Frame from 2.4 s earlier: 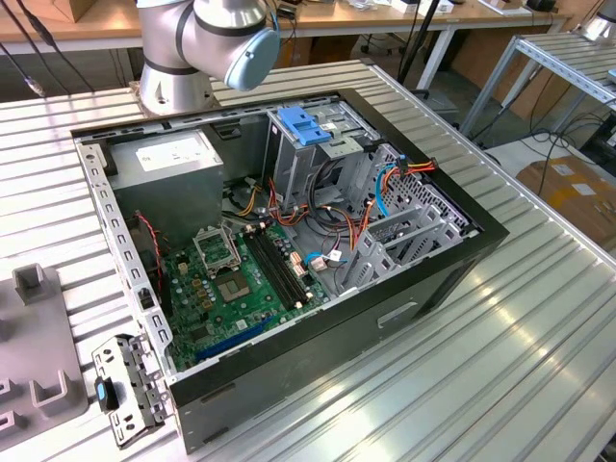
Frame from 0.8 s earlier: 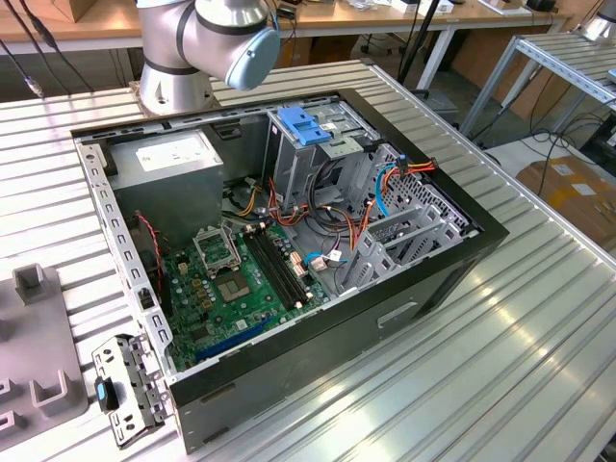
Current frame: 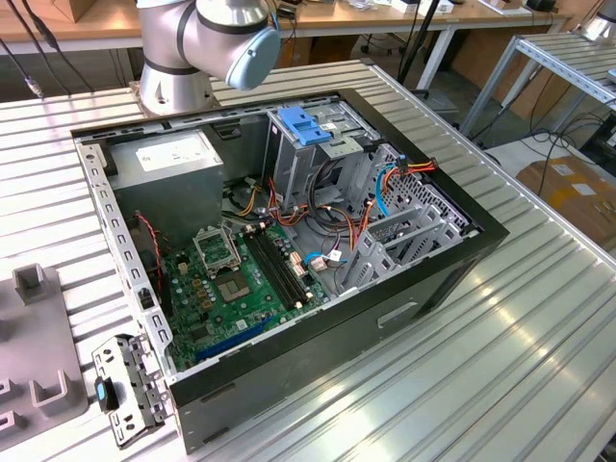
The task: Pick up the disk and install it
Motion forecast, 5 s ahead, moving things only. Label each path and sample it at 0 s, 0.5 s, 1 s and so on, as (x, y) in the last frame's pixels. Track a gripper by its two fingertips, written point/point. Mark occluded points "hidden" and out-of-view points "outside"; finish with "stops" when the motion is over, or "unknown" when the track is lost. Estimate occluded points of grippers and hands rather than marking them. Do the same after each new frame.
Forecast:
hard disk in blue caddy: hidden hidden hidden hidden hidden hidden hidden hidden (4, 135) (5, 127) (6, 117)

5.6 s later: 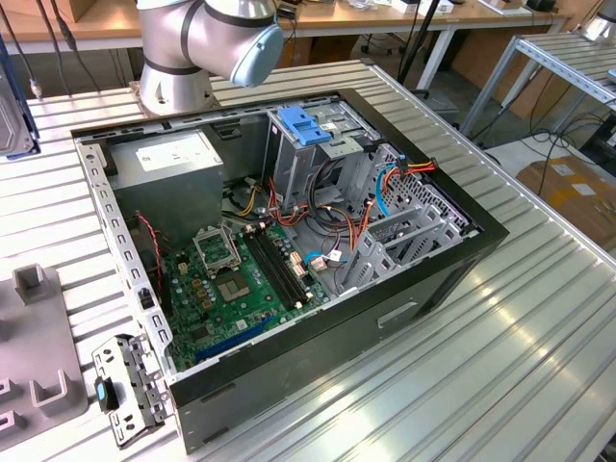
hard disk in blue caddy: (8, 106) (9, 98) (10, 90) (12, 84) (13, 79) (14, 76) (16, 74) (17, 72) (19, 71) (23, 69) (29, 68)

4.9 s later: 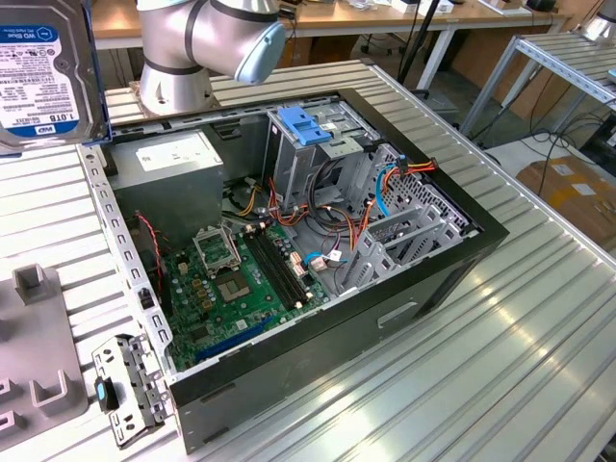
hard disk in blue caddy: (27, 68) (35, 67) (42, 66) (51, 66) (60, 65) (71, 65) (82, 64) (93, 64) (105, 62) (117, 61) (127, 61)
gripper: outside outside outside outside (3, 24)/(7, 42) (14, 24)/(19, 42) (26, 24)/(31, 41) (44, 23)/(49, 40) (59, 22)/(65, 39) (74, 22)/(80, 38) (84, 21)/(91, 38)

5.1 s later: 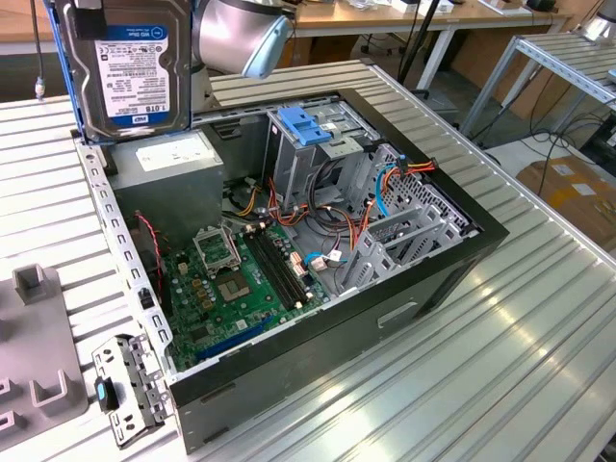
hard disk in blue caddy: (129, 61) (139, 60) (151, 59) (169, 58) (186, 57) (193, 56) (195, 56) (197, 57) (198, 59) (200, 61) (203, 64)
gripper: (86, 22)/(93, 38) (95, 22)/(102, 38) (106, 22)/(114, 38) (122, 21)/(129, 37) (149, 20)/(157, 35) (158, 19)/(167, 34) (158, 19)/(167, 34) (159, 20)/(168, 36) (161, 22)/(169, 37) (162, 24)/(171, 39) (164, 26)/(173, 42)

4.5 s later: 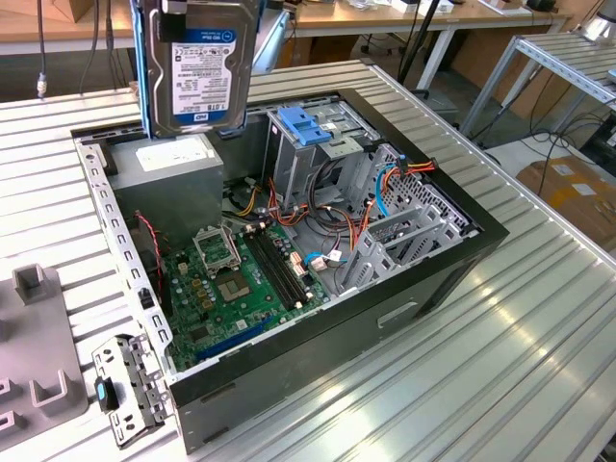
hard disk in blue caddy: (200, 61) (203, 64) (205, 67) (207, 69) (211, 74) (215, 79) (218, 83) (220, 86) (221, 88) (224, 93) (228, 98)
gripper: (162, 24)/(171, 39) (164, 26)/(173, 42) (166, 29)/(175, 45) (169, 32)/(178, 49) (173, 38)/(182, 54) (177, 43)/(187, 60) (180, 47)/(190, 64) (182, 50)/(193, 68) (183, 51)/(193, 68) (183, 52)/(194, 69) (187, 56)/(197, 74)

